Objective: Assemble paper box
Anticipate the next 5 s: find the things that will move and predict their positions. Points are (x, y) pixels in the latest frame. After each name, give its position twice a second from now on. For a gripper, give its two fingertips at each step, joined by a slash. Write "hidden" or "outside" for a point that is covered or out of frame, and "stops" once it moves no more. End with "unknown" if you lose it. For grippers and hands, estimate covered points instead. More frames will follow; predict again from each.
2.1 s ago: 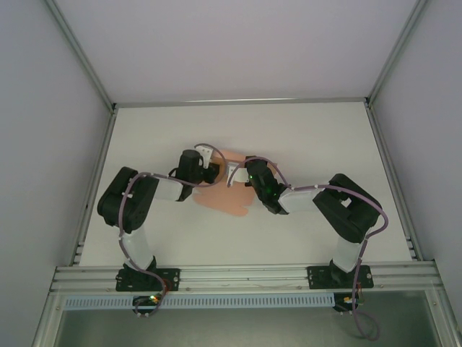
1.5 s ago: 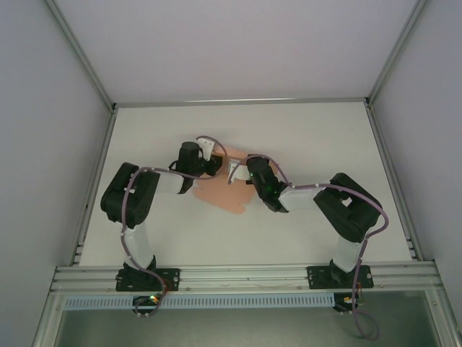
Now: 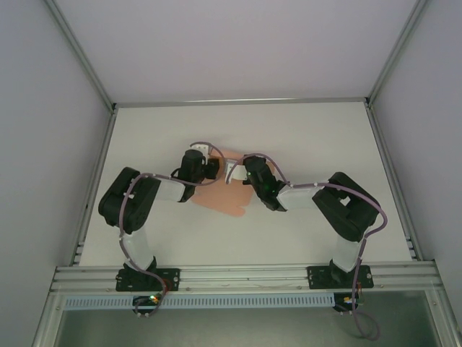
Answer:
orange paper box: (229, 181) (230, 181) (229, 180) (227, 178) (227, 173) (228, 166) (228, 168) (228, 171) (228, 176) (229, 179) (229, 183)
robot's left gripper: (209, 157)/(215, 157) (206, 155)/(217, 157) (215, 153)/(220, 154) (212, 155)/(213, 155) (213, 150)/(213, 150) (219, 146)/(220, 146) (219, 148)/(223, 149) (224, 150)/(224, 150) (218, 151)/(219, 151) (220, 151)/(220, 152) (218, 158)/(222, 159)
robot's right gripper: (246, 156)/(246, 156) (247, 156)/(247, 156) (250, 156)/(250, 156) (251, 165)/(261, 150) (259, 156)/(276, 146) (256, 152)/(258, 151) (255, 156)/(255, 155) (252, 162)/(252, 161) (260, 156)/(275, 143) (244, 161)/(254, 141) (241, 152)/(241, 152)

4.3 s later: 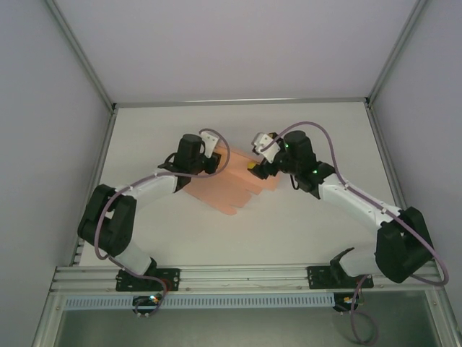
orange paper box: (229, 179) (229, 181) (230, 186) (231, 188) (232, 189) (233, 188) (232, 184) (229, 188) (228, 192) stops
robot's left gripper: (218, 152)/(218, 152) (219, 156)/(220, 156) (218, 161)/(222, 162) (220, 164)/(224, 166) (225, 165)/(227, 166) (224, 158)/(225, 158) (219, 151)/(220, 151) (216, 151)/(217, 151) (211, 154)/(219, 156) (200, 159)/(220, 164) (204, 160)/(219, 164)
robot's right gripper: (250, 159)/(264, 138) (241, 153)/(242, 151) (241, 155)/(242, 155) (242, 157)/(242, 157) (244, 160)/(244, 160) (246, 157)/(246, 157) (244, 152)/(244, 152) (243, 153)/(243, 152) (240, 157)/(240, 157) stops

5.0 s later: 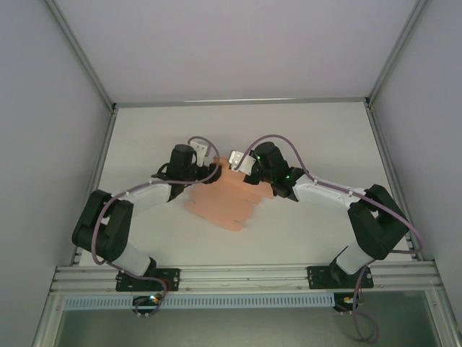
orange paper box: (227, 194) (230, 191) (228, 191) (227, 190) (226, 190) (228, 190) (229, 189) (231, 188) (230, 189) (230, 188) (233, 180)
robot's left gripper: (204, 160)/(219, 164) (218, 160)/(218, 160) (216, 156)/(217, 156) (193, 165)/(216, 168) (199, 160)/(212, 162) (214, 159)/(215, 160) (212, 157)/(212, 157) (209, 158)/(210, 158) (210, 159)/(210, 159) (210, 160)/(211, 160) (212, 154)/(212, 154)
robot's right gripper: (239, 160)/(239, 160) (241, 158)/(241, 158) (242, 155)/(242, 155) (238, 157)/(238, 157) (234, 158)/(234, 158) (234, 158)/(234, 158) (238, 168)/(246, 151) (267, 137)/(287, 122) (255, 158)/(272, 141) (251, 161)/(267, 144) (244, 145)/(264, 130)

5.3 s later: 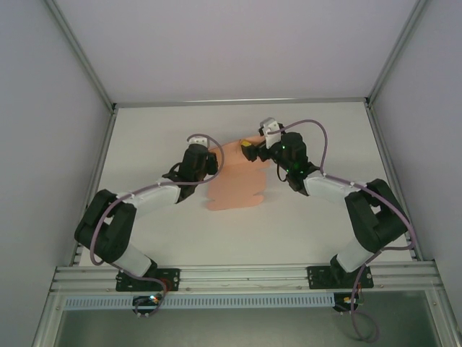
robot's right gripper: (244, 138)/(266, 124) (266, 159)/(290, 147) (268, 164)/(293, 156) (256, 159)/(278, 150) (244, 157)/(267, 148) (260, 154)/(285, 146) (267, 148)/(279, 142) (270, 148)/(270, 147) (258, 158)/(263, 156) (239, 168)/(246, 164) (241, 163)/(256, 154)

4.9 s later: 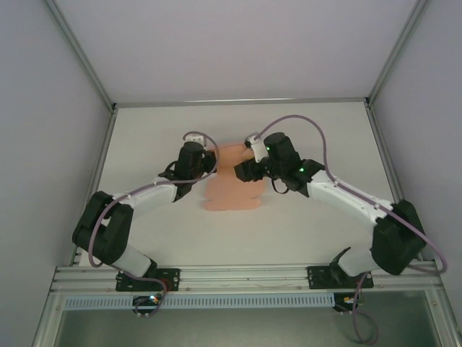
orange paper box: (234, 177) (233, 176) (234, 178) (232, 178) (234, 174) (238, 171) (238, 174) (235, 178) (235, 176) (238, 174) (244, 174)
robot's right gripper: (236, 164)/(248, 157) (290, 146)/(312, 141) (266, 165)/(279, 158) (247, 164)/(258, 155) (245, 157)/(254, 150) (246, 152)/(252, 149) (251, 154)/(262, 150) (245, 161)/(255, 156) (241, 160)/(251, 156) (251, 154)/(253, 153) (258, 150)/(259, 150)

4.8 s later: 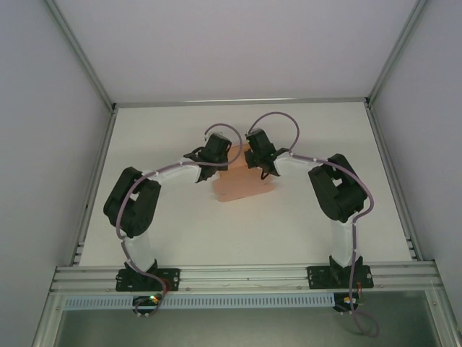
orange paper box: (241, 173) (247, 175) (252, 173) (250, 174) (248, 175) (248, 175) (248, 174) (245, 175) (225, 185) (220, 188) (232, 192)
robot's left gripper: (216, 154)/(217, 154) (221, 155)/(222, 155) (225, 154)/(226, 154) (223, 154)/(225, 154) (221, 158)/(226, 158) (223, 157)/(224, 157) (225, 157)/(226, 157) (225, 156)/(225, 156) (224, 158)/(225, 159) (231, 167)/(231, 167) (239, 165)/(239, 179)
robot's right gripper: (255, 151)/(256, 150) (264, 151)/(265, 151) (267, 151)/(268, 151) (265, 153)/(265, 153) (264, 153)/(265, 153) (265, 151)/(266, 151) (264, 152)/(269, 152) (250, 149)/(271, 145) (275, 138)/(298, 138) (301, 152)/(328, 155) (308, 153)/(334, 158)

